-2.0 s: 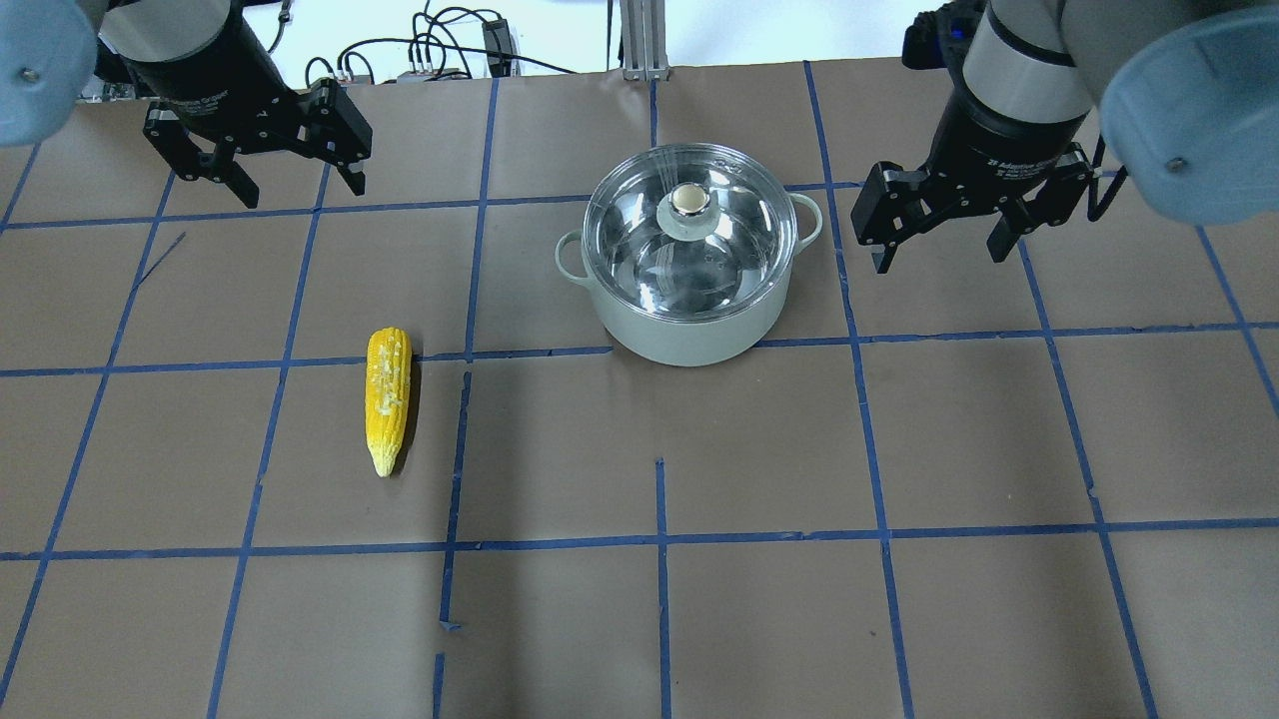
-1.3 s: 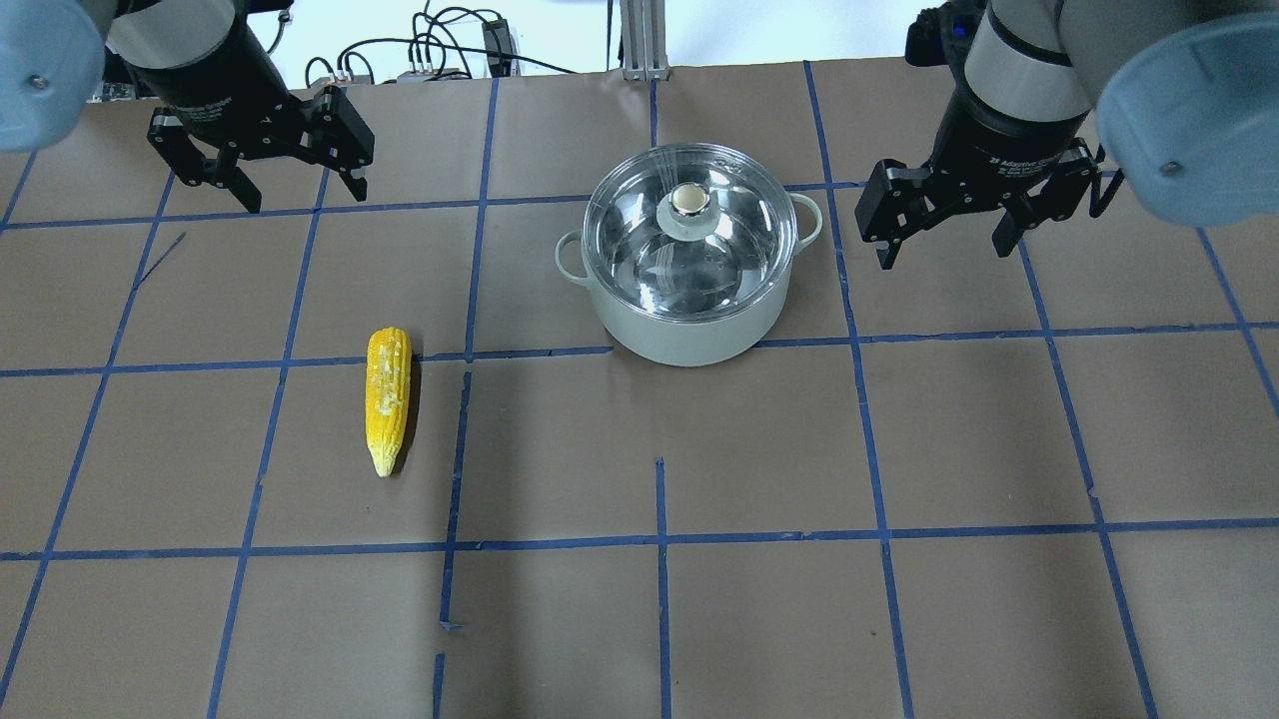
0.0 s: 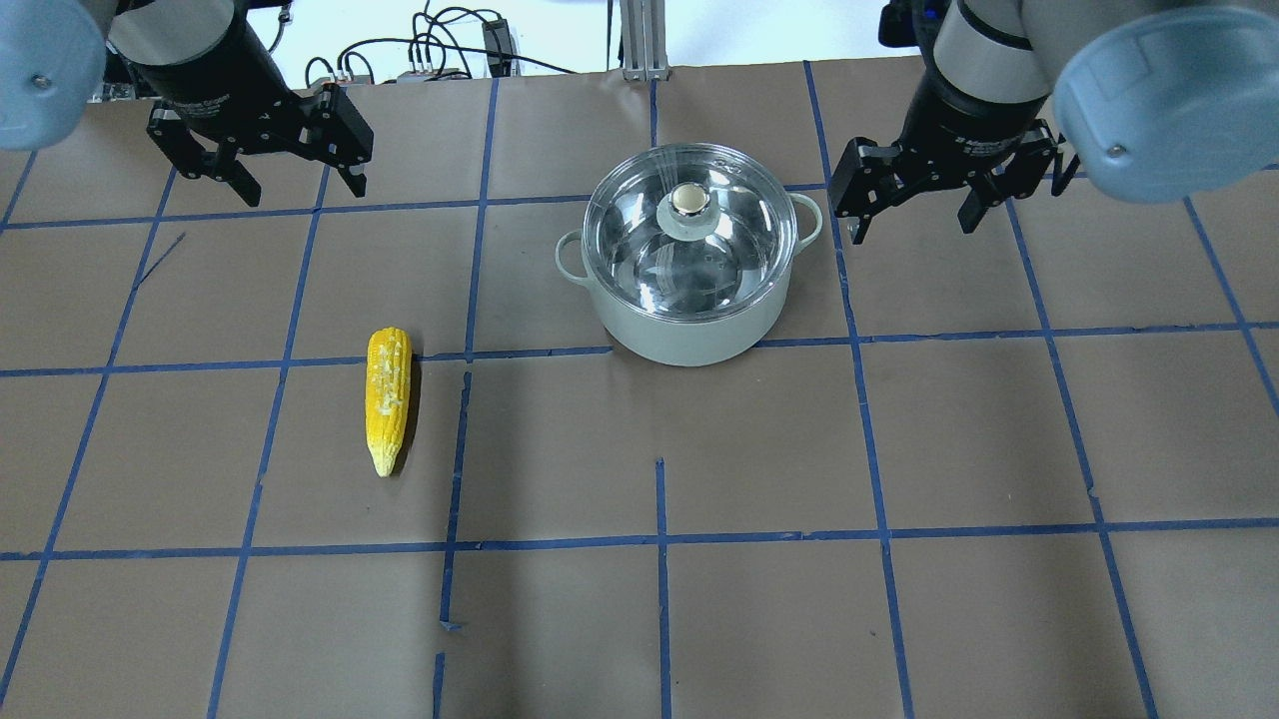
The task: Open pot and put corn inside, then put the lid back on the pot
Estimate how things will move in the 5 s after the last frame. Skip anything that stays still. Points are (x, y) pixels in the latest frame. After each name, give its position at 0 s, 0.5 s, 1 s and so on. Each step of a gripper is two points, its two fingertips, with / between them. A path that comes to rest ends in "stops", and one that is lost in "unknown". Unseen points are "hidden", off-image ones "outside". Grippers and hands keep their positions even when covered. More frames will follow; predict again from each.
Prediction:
glass pot lid: (690, 230) (690, 230) (690, 230) (690, 230) (690, 230) (690, 230) (690, 230) (688, 229) (691, 222) (710, 195) (809, 152)
robot's right gripper: (837, 216)/(935, 206) (761, 190)/(849, 179) (705, 204)/(788, 195) (680, 215)/(762, 206) (658, 219)/(738, 211) (648, 215)/(726, 208) (652, 217)/(722, 210) (666, 219)/(709, 215) (671, 205)/(713, 202) (706, 160)/(751, 157) (819, 114)/(866, 107)

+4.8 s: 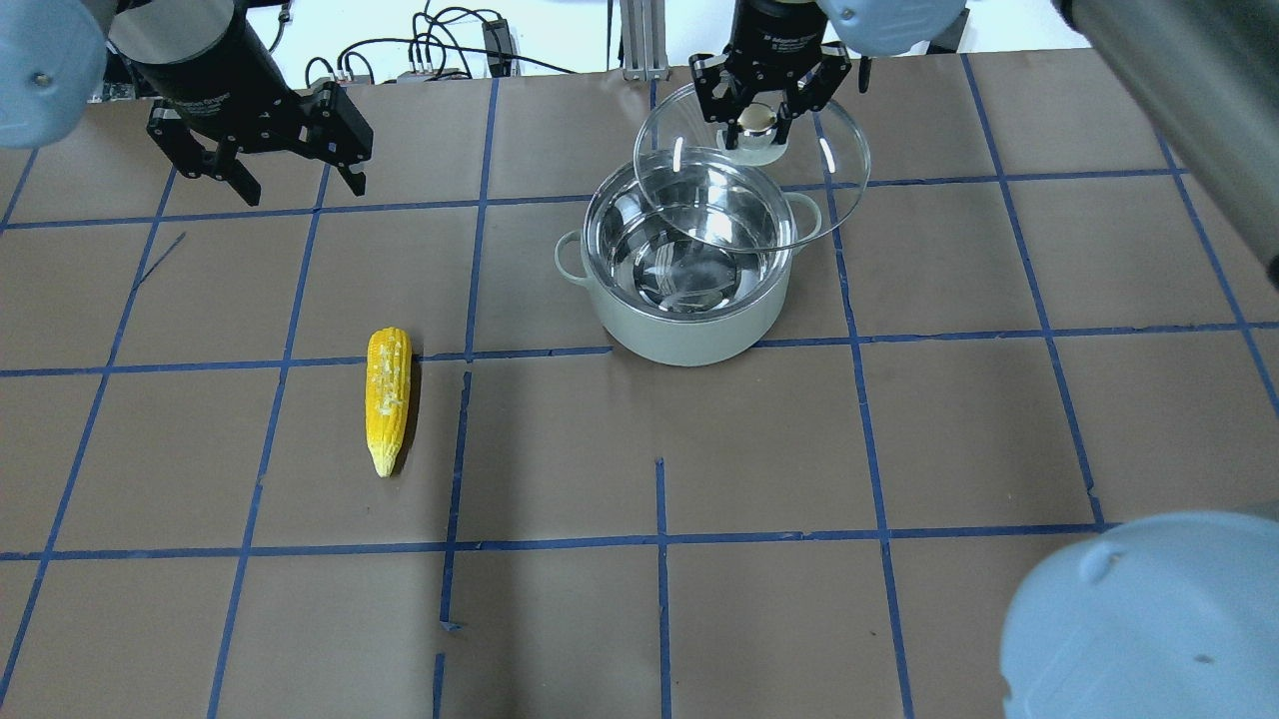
glass pot lid: (751, 164) (876, 137) (940, 150) (951, 194) (948, 245) (948, 277) (951, 292) stops
yellow corn cob: (388, 399) (388, 399) (388, 399) (388, 399) (388, 399) (388, 399) (388, 399) (388, 399) (387, 400) (381, 392) (386, 332)
robot's left gripper: (266, 197)/(361, 187) (310, 224)/(396, 213) (354, 266)/(428, 256) (360, 295)/(431, 287) (360, 327)/(430, 321) (348, 346)/(418, 342) (346, 362)/(415, 357) (350, 374)/(419, 367) (355, 371)/(416, 365) (371, 364)/(400, 360) (349, 295)/(368, 292)
robot's right gripper: (756, 131)/(802, 126) (885, 105)/(934, 96) (924, 117)/(975, 108) (933, 165)/(988, 157) (926, 232)/(981, 225) (929, 262)/(984, 255) stops

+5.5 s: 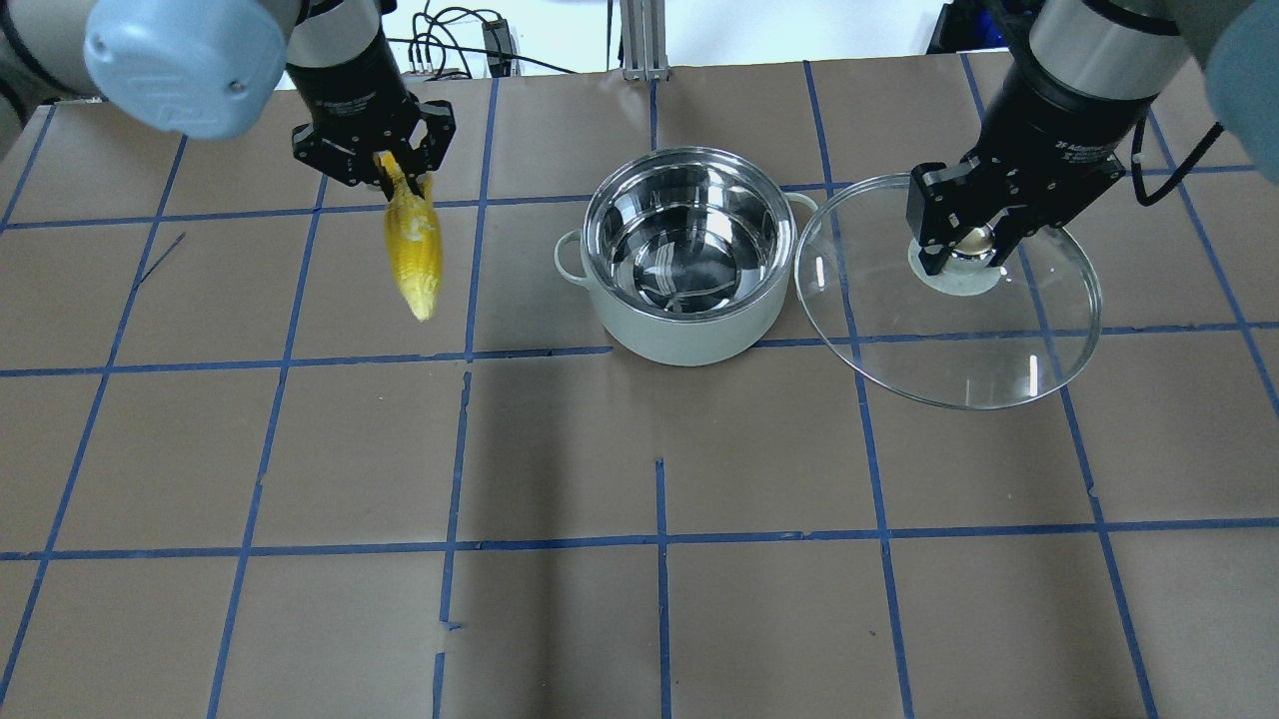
glass pot lid: (949, 292) (947, 289) (947, 288) (947, 288) (947, 288) (925, 281) (892, 271) (859, 262) (794, 261) (738, 256) (720, 240)
yellow corn cob: (412, 240) (548, 230) (640, 239) (656, 242) (663, 242) (665, 245) (664, 251) stops
robot's left gripper: (407, 197)/(427, 193) (549, 195)/(566, 189) (611, 205)/(627, 197) (628, 209)/(643, 202) (634, 210)/(651, 201) (601, 205)/(663, 174) (497, 176)/(573, 153) (321, 185)/(407, 173) (268, 233)/(364, 225) (266, 261)/(362, 256) (267, 241)/(362, 239)
robot's right gripper: (928, 266)/(984, 259) (928, 266)/(983, 258) (927, 264)/(983, 256) (928, 264)/(984, 256) (927, 264)/(983, 257) (928, 264)/(984, 257) (923, 263)/(979, 257) (844, 242)/(897, 239) (756, 243)/(805, 242) (717, 245)/(763, 244) (700, 219)/(745, 219)

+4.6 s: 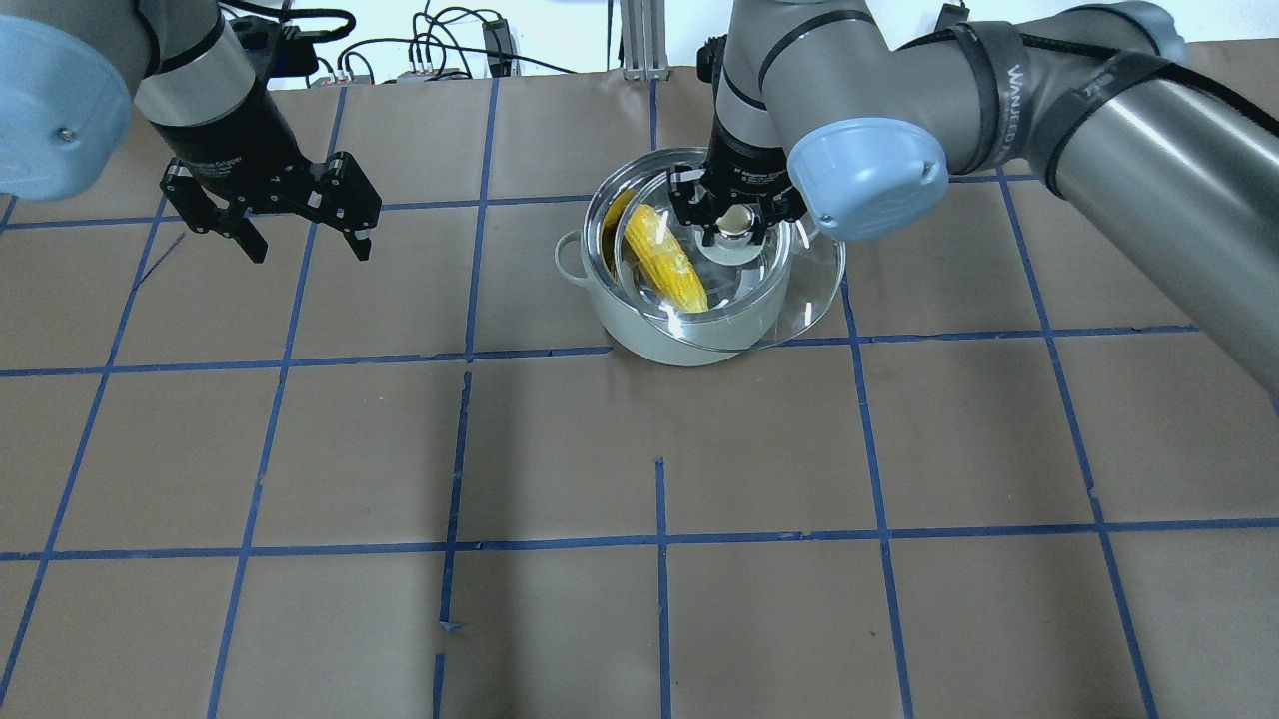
glass pot lid: (727, 254) (719, 237) (714, 230) (710, 230) (700, 228) (691, 230) (685, 234) (683, 234) stops
robot's left gripper: (266, 254)/(362, 251) (268, 241)/(363, 238) (276, 249)/(372, 243) (277, 254)/(373, 248) (286, 251)/(380, 241) stops
robot's right gripper: (709, 238)/(755, 238) (700, 217)/(745, 216) (697, 216)/(740, 215) (689, 215)/(732, 215) (674, 213)/(717, 212) (670, 215)/(713, 215) (665, 220)/(707, 220) (665, 223)/(707, 223) (664, 211)/(705, 210) (658, 211)/(715, 210) (659, 186)/(738, 186)

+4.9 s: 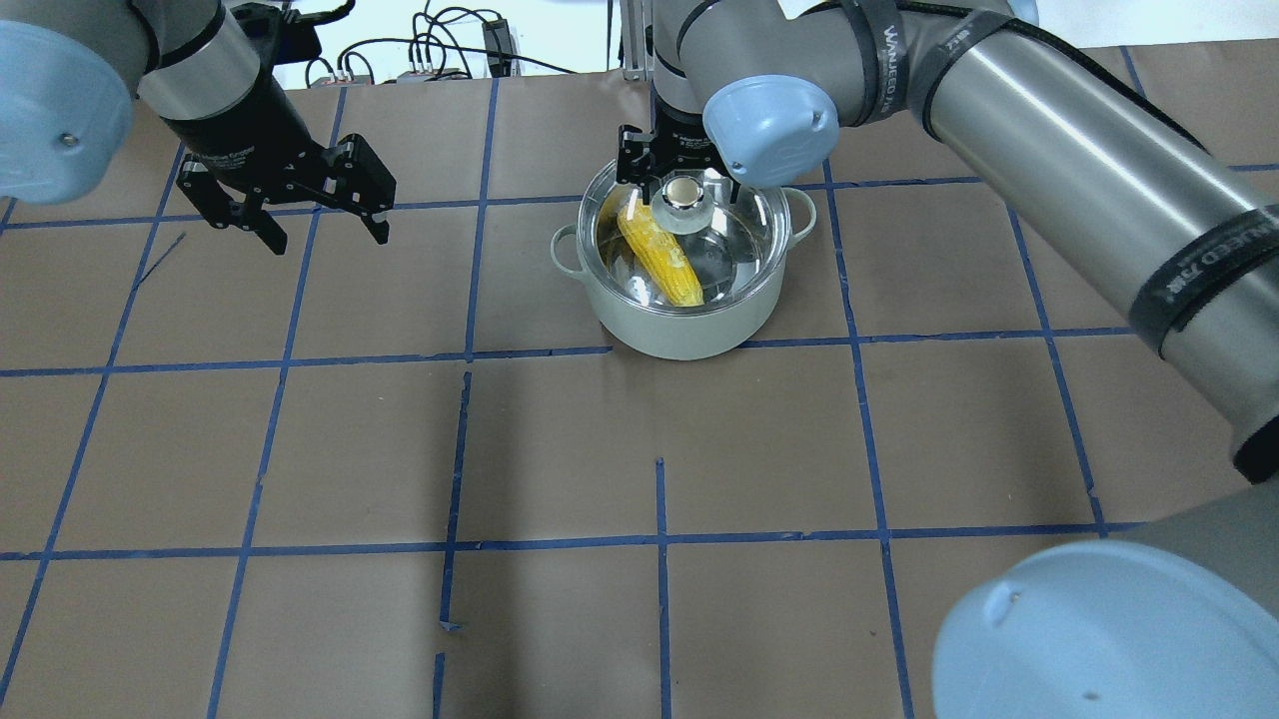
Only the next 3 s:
robot's right gripper: (655, 192)/(734, 191) (697, 154)/(781, 151) (749, 131)/(837, 123) (817, 146)/(910, 134) (845, 215)/(943, 204) (866, 238)/(969, 231) (869, 238)/(974, 230)

